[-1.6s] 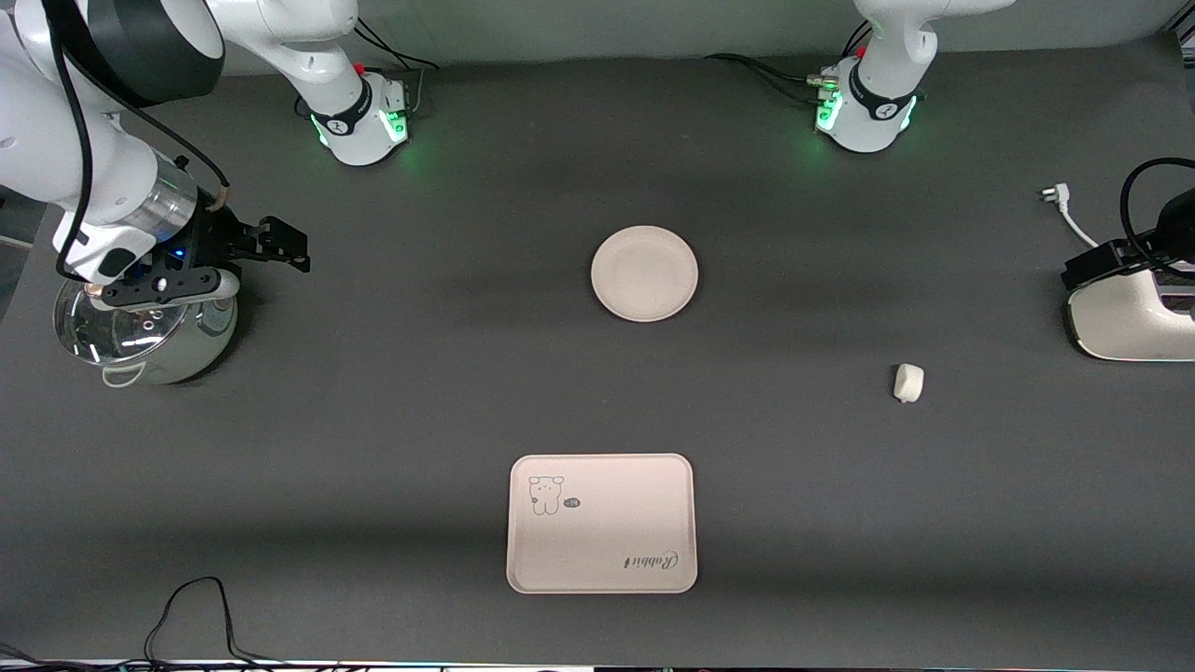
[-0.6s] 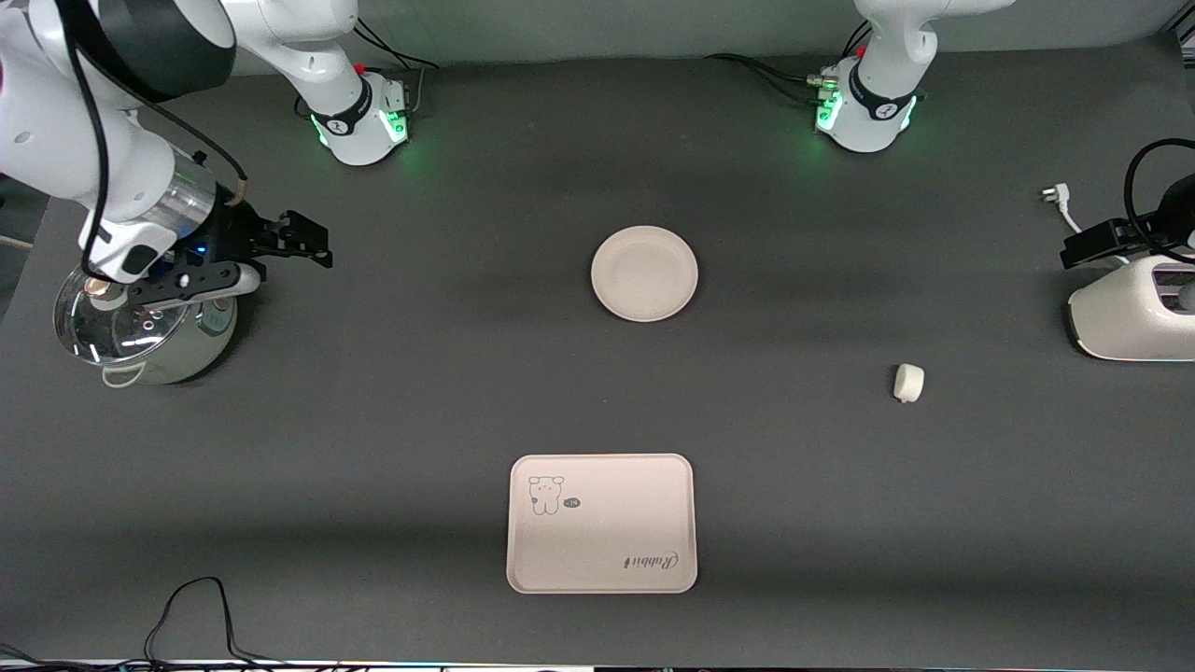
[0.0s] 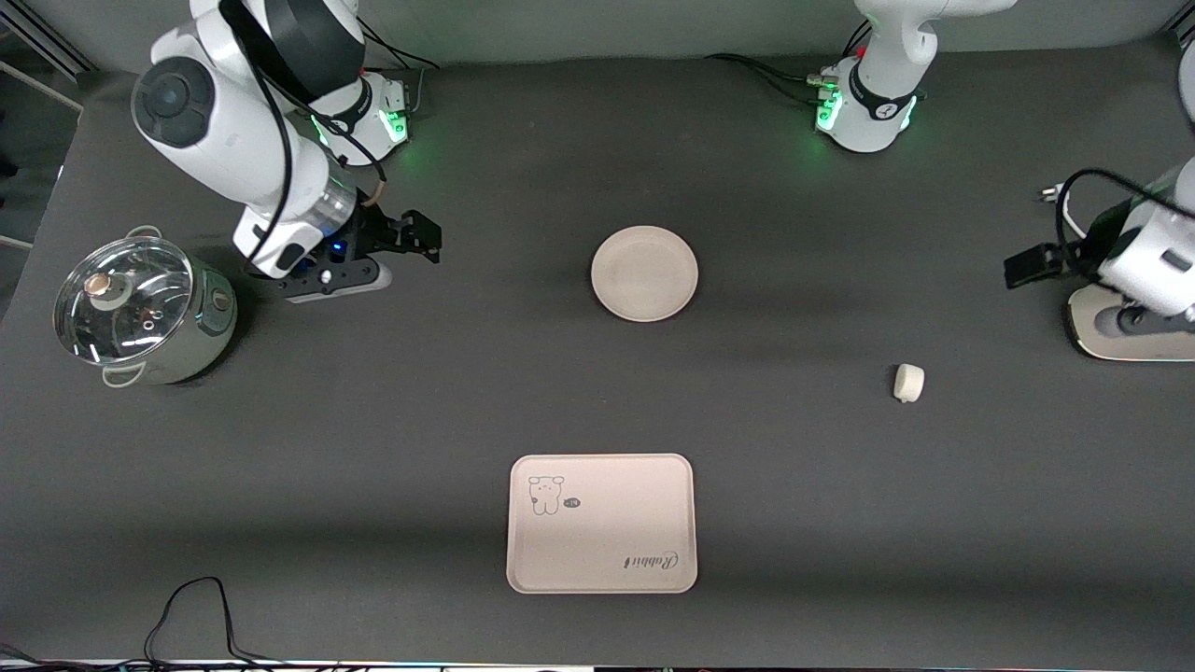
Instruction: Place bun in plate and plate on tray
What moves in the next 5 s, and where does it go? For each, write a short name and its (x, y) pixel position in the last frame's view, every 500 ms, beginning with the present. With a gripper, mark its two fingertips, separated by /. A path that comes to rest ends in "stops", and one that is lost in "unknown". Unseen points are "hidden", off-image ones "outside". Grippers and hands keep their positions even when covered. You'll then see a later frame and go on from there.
robot's left gripper: (1012, 281)/(1089, 272) (965, 354)/(1030, 356) (930, 373)/(985, 379) (900, 380)/(948, 385) (896, 380)/(925, 384) (904, 381)/(910, 382) (916, 372)/(922, 372) (833, 344)/(838, 344) (700, 290)/(705, 289) (666, 263)/(670, 262) (657, 278)/(661, 277)
robot's right gripper: (375, 268)/(435, 258) (448, 272)/(504, 266) (470, 273)/(522, 269) (475, 276)/(527, 272) (480, 271)/(531, 266) stops

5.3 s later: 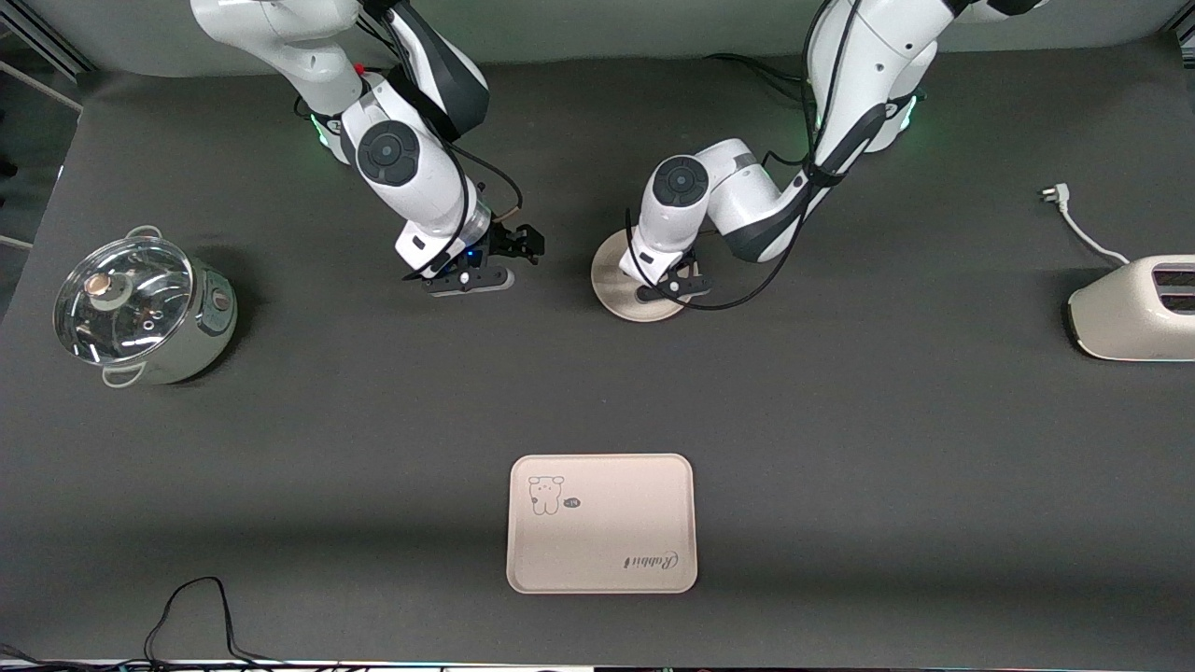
robot's left gripper: (652, 279)/(655, 278) (639, 280)/(664, 275) (628, 282)/(673, 273) (628, 282)/(673, 272) (628, 282)/(672, 272) (626, 284)/(671, 274) (652, 306)/(703, 290) (783, 363)/(845, 347) (1003, 359)/(1075, 347) (1043, 318)/(1118, 304) (1033, 313)/(1110, 300)
robot's right gripper: (482, 266)/(533, 260) (493, 263)/(543, 256) (513, 262)/(561, 253) (516, 261)/(565, 251) (514, 262)/(563, 252) (516, 264)/(564, 254) (529, 267)/(575, 257) (550, 277)/(594, 267) (568, 281)/(609, 272) (581, 287)/(603, 282) (593, 289)/(596, 289)

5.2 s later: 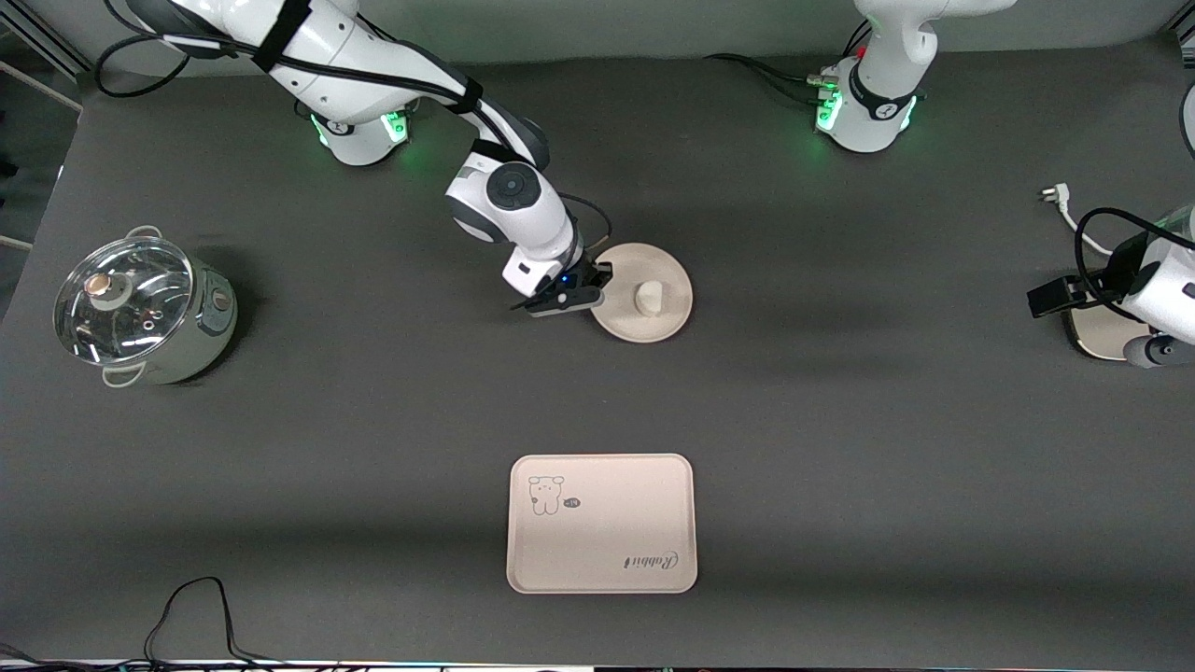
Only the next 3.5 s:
small white bun: (650, 297) (632, 388) (605, 493) (608, 528) (622, 549) stops
round beige plate: (640, 293) (621, 382) (594, 487) (596, 521) stops
robot's left gripper: (1036, 310)/(1113, 297) (1041, 310)/(1118, 297) (1040, 313)/(1117, 302) (1053, 313)/(1130, 300) (1064, 311)/(1141, 297) (1065, 309)/(1142, 295) (1080, 290)/(1158, 274) (1039, 240)/(1116, 220)
robot's right gripper: (588, 297)/(590, 297) (570, 369)/(572, 369) (532, 485)/(534, 485) (537, 513)/(543, 513) (503, 497)/(548, 495) (374, 429)/(435, 421) (187, 321)/(248, 314) (207, 291)/(272, 284)

